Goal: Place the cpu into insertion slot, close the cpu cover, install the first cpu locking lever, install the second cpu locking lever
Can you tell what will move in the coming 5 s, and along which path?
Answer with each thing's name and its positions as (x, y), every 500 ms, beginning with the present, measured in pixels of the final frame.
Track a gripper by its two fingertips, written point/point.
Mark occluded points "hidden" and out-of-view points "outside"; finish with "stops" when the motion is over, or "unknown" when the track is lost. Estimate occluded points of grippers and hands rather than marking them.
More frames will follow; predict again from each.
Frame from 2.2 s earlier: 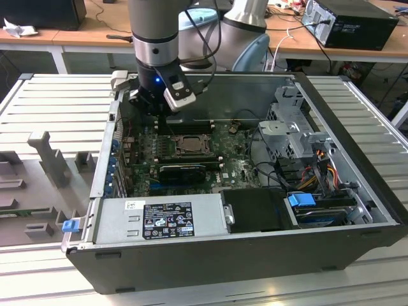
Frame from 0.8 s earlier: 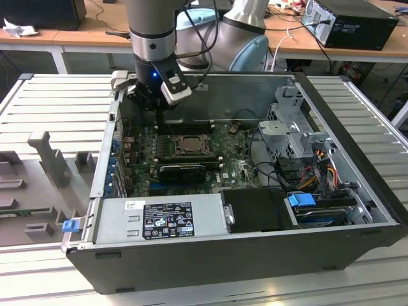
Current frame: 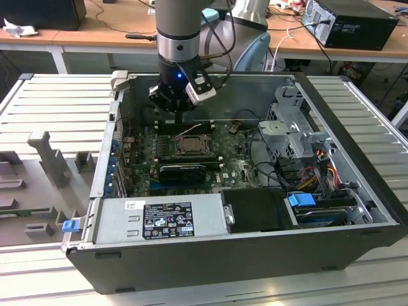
gripper: (180, 124)/(179, 124) (182, 123)/(182, 123) (183, 122)/(182, 122) (187, 124)/(186, 124) (190, 126)/(190, 126) (191, 126)/(190, 126) (191, 127)/(190, 127) (192, 128)/(191, 128) (194, 128)/(193, 128) stops

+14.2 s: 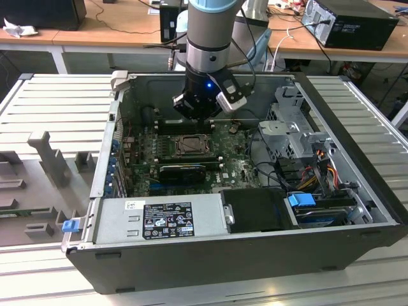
gripper: (199, 130)/(199, 130) (199, 131)/(199, 131) (200, 131)/(200, 131) (200, 141)/(199, 141) (198, 144)/(198, 144) (195, 148)/(195, 148) (187, 151)/(187, 151) (186, 154)/(186, 154) (181, 156)/(181, 156) (177, 156)/(177, 156) (176, 156)/(176, 156)

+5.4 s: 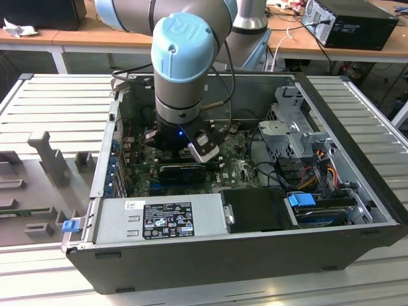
gripper: (175, 156)/(174, 156) (174, 155)/(174, 155) (174, 152)/(174, 152) (175, 143)/(175, 143) (183, 143)/(183, 143) (185, 140)/(185, 140) (186, 144)/(186, 144) (185, 149)/(185, 150) (181, 152)/(180, 152) stops

